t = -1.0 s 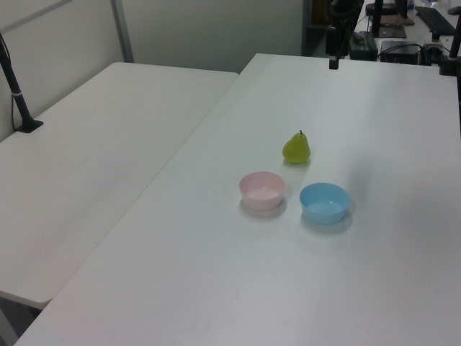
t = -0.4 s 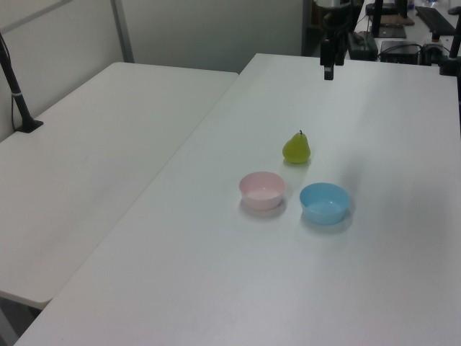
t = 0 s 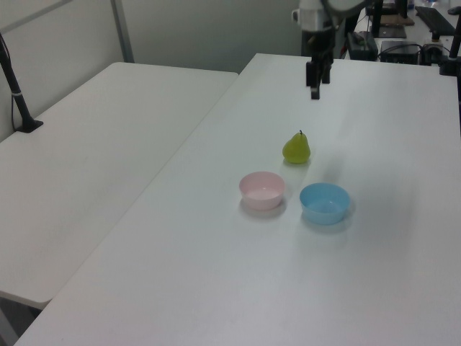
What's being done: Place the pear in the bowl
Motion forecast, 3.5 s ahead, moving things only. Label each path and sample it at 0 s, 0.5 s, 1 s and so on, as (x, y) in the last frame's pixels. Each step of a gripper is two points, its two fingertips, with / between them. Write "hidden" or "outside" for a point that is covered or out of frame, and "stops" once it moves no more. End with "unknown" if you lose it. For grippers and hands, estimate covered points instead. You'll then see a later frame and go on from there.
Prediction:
green pear: (297, 149) (297, 149) (297, 149) (289, 141) (274, 149) (266, 171) (266, 182) (267, 185)
gripper: (326, 85)/(316, 100) (304, 131)/(296, 148) (301, 140)/(297, 152) (295, 135)/(292, 145) (277, 132)/(272, 141) (271, 165)/(265, 176) (272, 162)/(263, 180) (284, 111)/(272, 126)

